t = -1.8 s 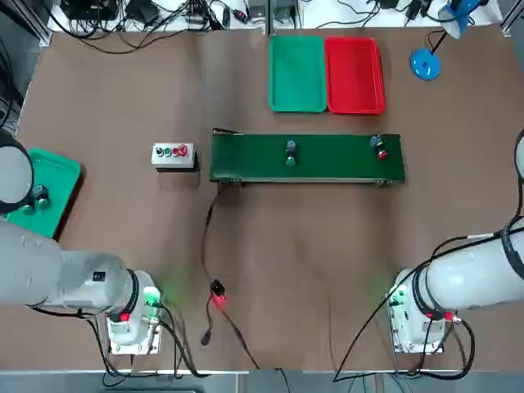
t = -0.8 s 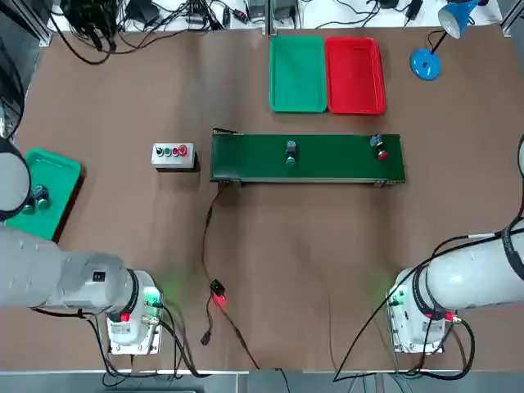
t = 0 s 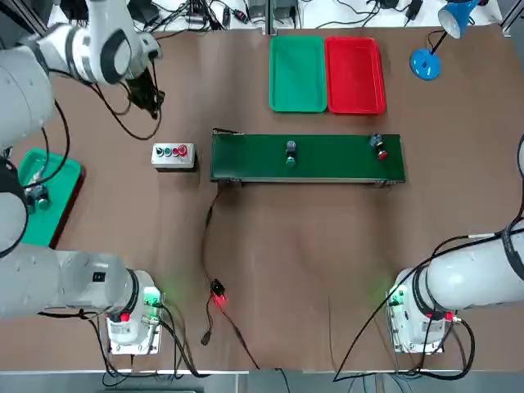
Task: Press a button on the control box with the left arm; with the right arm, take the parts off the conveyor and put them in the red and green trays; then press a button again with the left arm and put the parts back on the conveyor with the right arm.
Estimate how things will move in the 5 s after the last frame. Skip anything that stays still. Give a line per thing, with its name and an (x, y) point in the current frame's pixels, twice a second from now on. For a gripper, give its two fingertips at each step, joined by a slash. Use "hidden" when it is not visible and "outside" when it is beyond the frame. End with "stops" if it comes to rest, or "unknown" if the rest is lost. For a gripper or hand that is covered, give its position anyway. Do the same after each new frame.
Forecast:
left gripper: (154, 118)/(157, 117) (162, 135)/(165, 134) (169, 147)/(172, 147) (172, 150)/(175, 149) (173, 151)/(176, 151) (173, 154)/(177, 153) (174, 154)/(177, 153) (169, 135)/(172, 134) (151, 93)/(160, 92) outside outside
right gripper: outside outside outside outside outside outside outside outside (406, 25)/(419, 31) (404, 48)/(422, 50) (392, 93)/(415, 89)

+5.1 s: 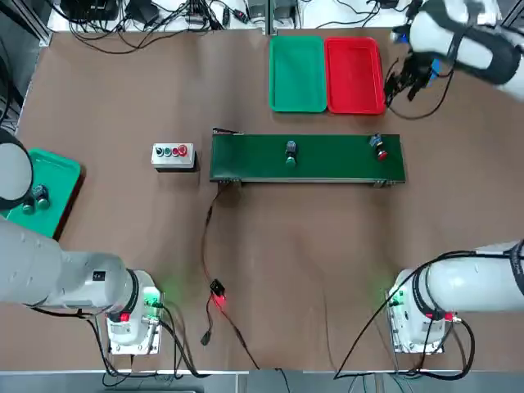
red push-button part: (379, 147) (379, 147) (379, 147) (379, 147) (379, 147) (379, 146) (378, 142) (371, 113) (362, 88) stops
right gripper: (387, 103)/(410, 99) (381, 120)/(402, 115) (372, 133)/(391, 128) (371, 142)/(387, 138) (372, 147)/(385, 143) (373, 146)/(383, 143) (373, 142)/(383, 139) (366, 113)/(375, 110) (358, 88)/(367, 85) stops

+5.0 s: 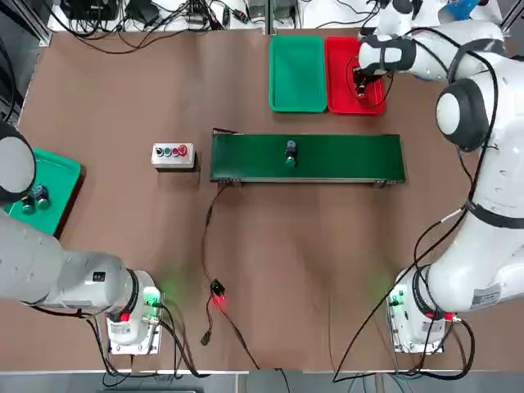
right gripper: (356, 89)/(365, 87) (353, 90)/(364, 87) (350, 91)/(363, 88) (348, 68)/(366, 66) (350, 55)/(372, 53) (338, 66)/(361, 66) (315, 91)/(339, 94) (295, 115)/(320, 119) (288, 131)/(310, 134) (282, 147)/(300, 148) (282, 149)/(300, 151)

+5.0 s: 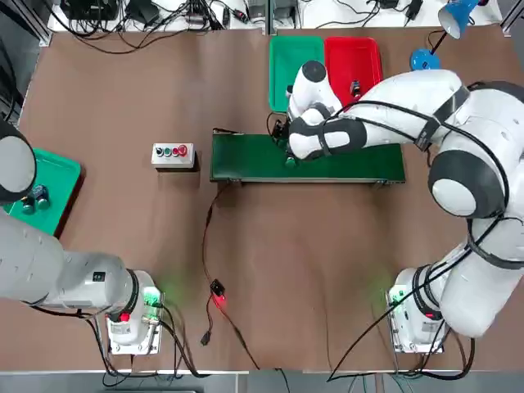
green push-button part: (291, 153) (291, 153) (291, 153) (292, 149) (296, 127) (301, 100) (305, 81) (308, 84) (308, 91) stops
right gripper: (282, 149)/(300, 151) (283, 151)/(299, 152) (286, 151)/(296, 151) (287, 146)/(297, 147) (291, 125)/(302, 125) (296, 98)/(307, 99) (300, 79)/(311, 80) (303, 81)/(314, 82) (303, 88)/(313, 89) stops

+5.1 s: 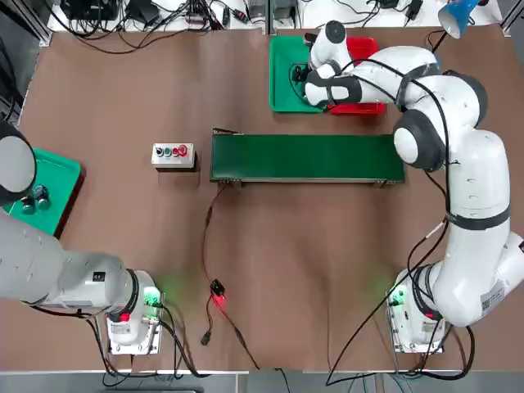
left gripper: outside outside outside (110, 39)/(116, 38) (132, 83)/(136, 81) (151, 124)/(155, 124) (159, 140)/(163, 139) (166, 150)/(169, 149) (166, 152)/(169, 151) stops
right gripper: (298, 88)/(315, 90) (302, 69)/(321, 70) (341, 32)/(365, 30) (396, 14)/(412, 19) outside outside outside outside outside outside outside

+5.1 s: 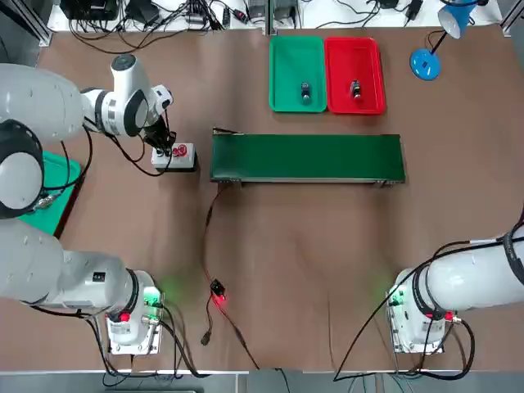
left gripper: (166, 155)/(169, 154) (165, 147)/(168, 146) (154, 111)/(161, 109) (141, 73)/(153, 70) outside outside outside outside outside outside outside
right gripper: outside outside outside outside outside outside (335, 40)/(360, 39) (315, 58)/(337, 58) (299, 74)/(319, 76) (298, 86)/(315, 88) (300, 89)/(312, 90)

